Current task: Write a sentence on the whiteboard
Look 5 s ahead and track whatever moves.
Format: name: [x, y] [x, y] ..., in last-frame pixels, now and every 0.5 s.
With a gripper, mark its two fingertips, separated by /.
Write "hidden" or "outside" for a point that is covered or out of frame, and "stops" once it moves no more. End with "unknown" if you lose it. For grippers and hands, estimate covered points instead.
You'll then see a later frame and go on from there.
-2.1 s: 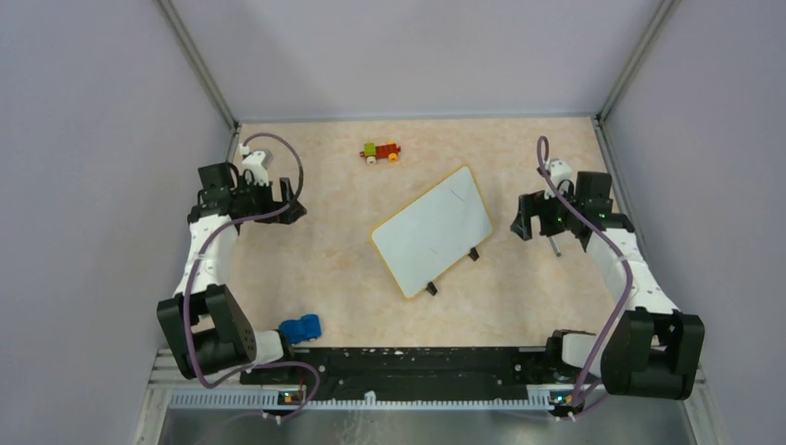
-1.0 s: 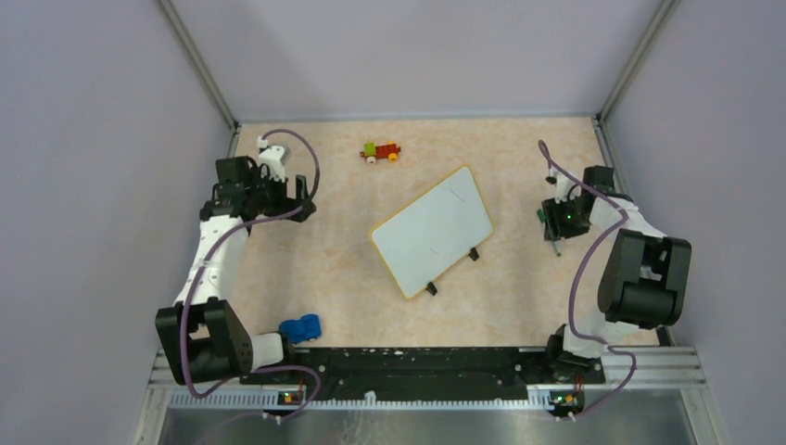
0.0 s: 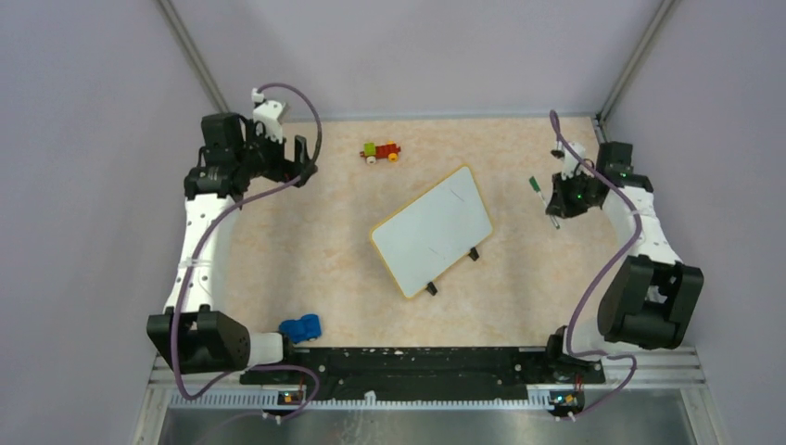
white marker pen: [545, 204] [504, 193] [470, 205] [436, 216] [428, 221] [425, 222] [424, 223] [423, 224] [423, 224] [422, 218] [414, 203]
green marker cap: [534, 184] [489, 176] [453, 191] [418, 207] [408, 213] [404, 216] [403, 218] [402, 218] [402, 218] [398, 212] [393, 207]
robot's left gripper: [285, 155]/[316, 167] [351, 146]/[369, 167] [401, 201]/[410, 213] [409, 211]/[413, 218] [411, 216]/[413, 219] [412, 220]/[413, 222] [412, 220]/[413, 222] [412, 221]/[413, 222] [411, 219]/[412, 220] [400, 211]/[401, 213] [392, 197]/[392, 199]
robot's right gripper: [548, 211]/[548, 211] [489, 206]/[489, 206] [450, 224]/[450, 224] [443, 223]/[443, 223] [440, 226]/[440, 226] [438, 228]/[438, 228] [438, 229]/[438, 229] [436, 231]/[436, 231] [429, 238]/[437, 213] [428, 219]/[439, 187] [424, 199]/[429, 181]

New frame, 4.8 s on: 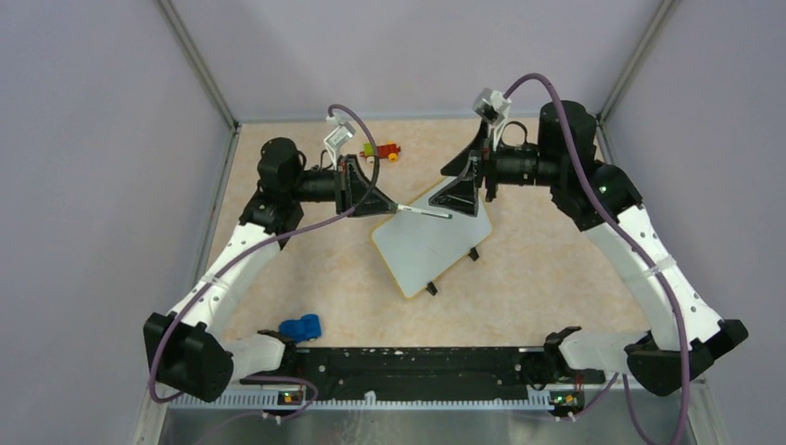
white marker pen: [419, 210] [407, 192] [405, 185] [404, 181] [404, 182] [405, 184] [405, 185] [405, 186] [406, 188] [434, 165] [459, 183]
robot's left gripper: [395, 205]/[395, 207] [388, 191]/[388, 192] [385, 180]/[384, 181] [386, 182]/[386, 182] [387, 183]/[387, 184] [388, 185]/[387, 186] [389, 186]/[388, 187] [389, 187]/[389, 187] [387, 188]/[387, 188] [359, 174]/[359, 175] [318, 168]/[321, 169]
robot's right gripper: [429, 199]/[439, 174] [414, 194]/[416, 185] [408, 190]/[408, 186] [403, 192]/[404, 189] [402, 192]/[404, 189] [402, 191]/[404, 188] [400, 193]/[401, 190] [400, 192]/[401, 190] [402, 191]/[403, 191] [432, 171]/[432, 171] [459, 184]/[459, 184]

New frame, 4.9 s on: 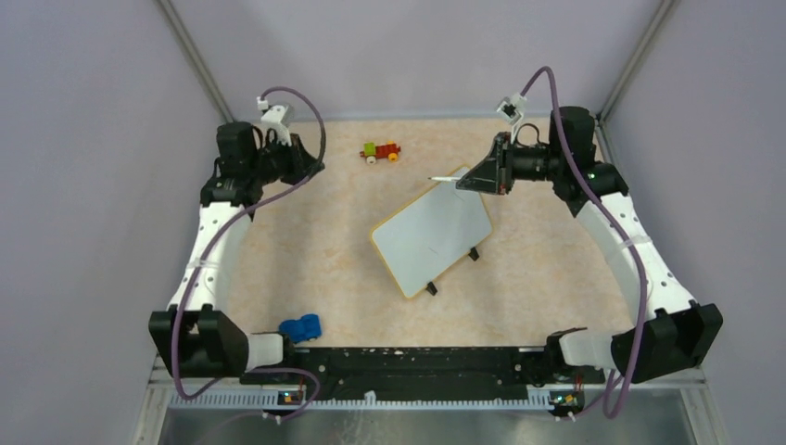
white marker pen: [457, 179] [473, 202] [474, 208] [479, 204] [508, 191] [513, 197] [512, 209] [510, 214] [505, 217] [500, 223] [492, 228]
robot's left gripper: [320, 163]/[322, 164] [296, 229]/[299, 230] [296, 241]/[302, 243] [292, 232]/[312, 239] [297, 148]/[323, 165] [382, 182]/[395, 197] [411, 206]/[418, 212] [421, 216]/[423, 218] [425, 222]/[427, 223] [425, 226]/[427, 228] [419, 226]/[427, 231]
robot's right gripper: [458, 183]/[458, 183] [475, 208]/[475, 207] [476, 212]/[476, 211] [479, 211]/[479, 210] [515, 190]/[515, 189] [514, 205]/[514, 205] [512, 212]/[513, 212] [511, 218]/[511, 217] [506, 221]/[507, 220] [501, 227]/[501, 226] [496, 228]/[497, 228]

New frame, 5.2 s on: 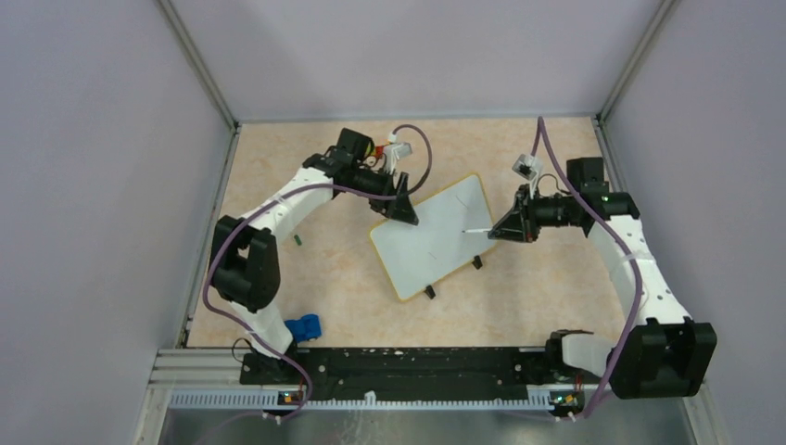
white marker pen: [489, 230] [469, 236] [451, 243] [436, 251] [428, 247] [423, 245] [416, 241] [415, 239] [414, 237] [413, 235] [410, 231]
robot's left gripper: [406, 214]/[417, 221] [382, 209]/[392, 216] [363, 212]/[373, 220] [348, 213]/[359, 223] [361, 212]/[371, 221] [369, 218]/[379, 226] [380, 223]/[387, 230] [390, 223]/[392, 225] [397, 220]/[397, 220] [392, 216]/[395, 219] [390, 216]/[391, 217]
robot's right gripper: [489, 233]/[489, 232] [468, 237]/[468, 236] [452, 247]/[452, 246] [438, 254]/[438, 253] [429, 248]/[429, 247] [423, 249]/[423, 247] [416, 244]/[417, 243] [412, 242]/[413, 241] [411, 242]/[411, 241] [412, 235]/[412, 234] [409, 233]/[410, 232]

